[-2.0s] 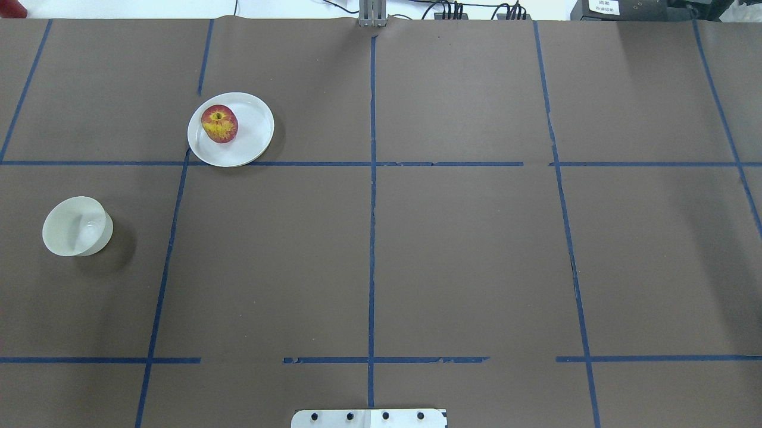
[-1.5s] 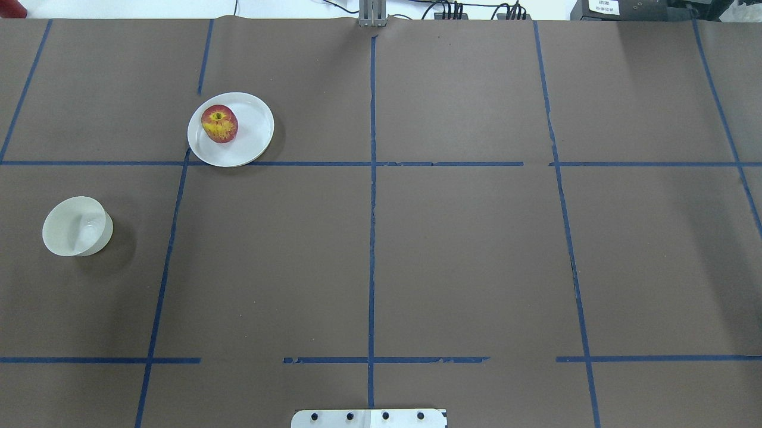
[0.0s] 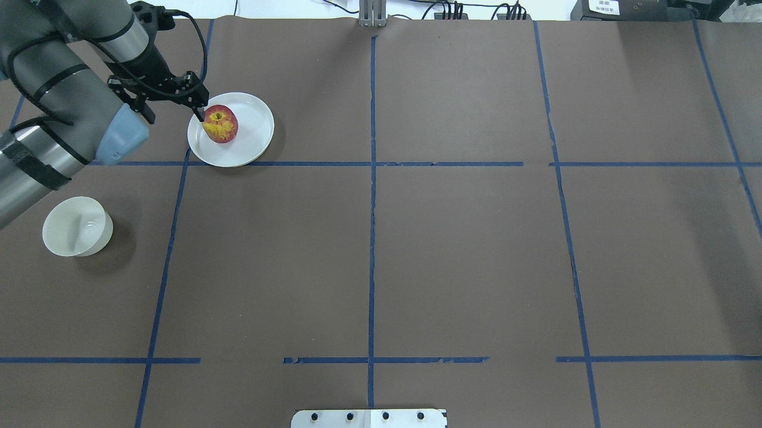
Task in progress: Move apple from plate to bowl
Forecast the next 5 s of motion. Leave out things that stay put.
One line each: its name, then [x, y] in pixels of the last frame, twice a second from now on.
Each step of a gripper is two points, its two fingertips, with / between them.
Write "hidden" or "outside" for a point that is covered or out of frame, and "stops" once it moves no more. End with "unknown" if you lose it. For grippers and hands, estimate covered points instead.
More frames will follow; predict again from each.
red and yellow apple: [219, 124] [219, 124] [219, 124] [219, 124] [218, 122] [175, 112] [91, 160] [70, 190] [67, 214] [82, 217] [86, 216]
robot's left gripper: [155, 121]/[201, 119] [194, 120]/[235, 116] [200, 125]/[240, 122] [203, 131]/[242, 129] [208, 130]/[238, 128] [169, 118]/[201, 117] [89, 165]/[124, 164] [45, 212]/[81, 211] [59, 226]/[92, 224] stops

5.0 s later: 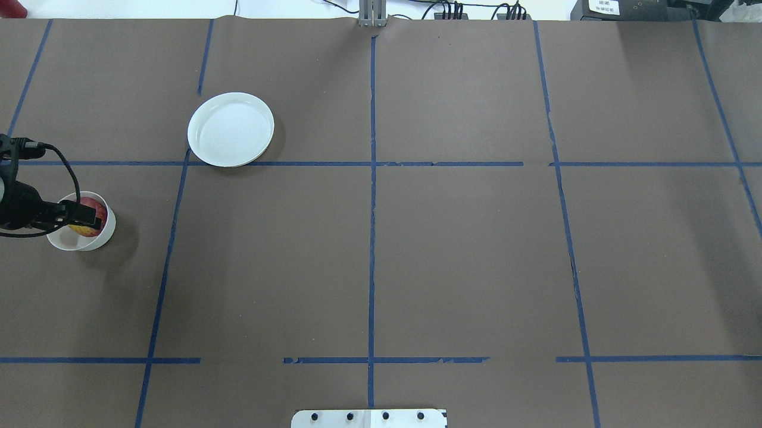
robot's left gripper: [53, 225]/[98, 224] [25, 175]/[74, 183] outside outside outside outside outside stops

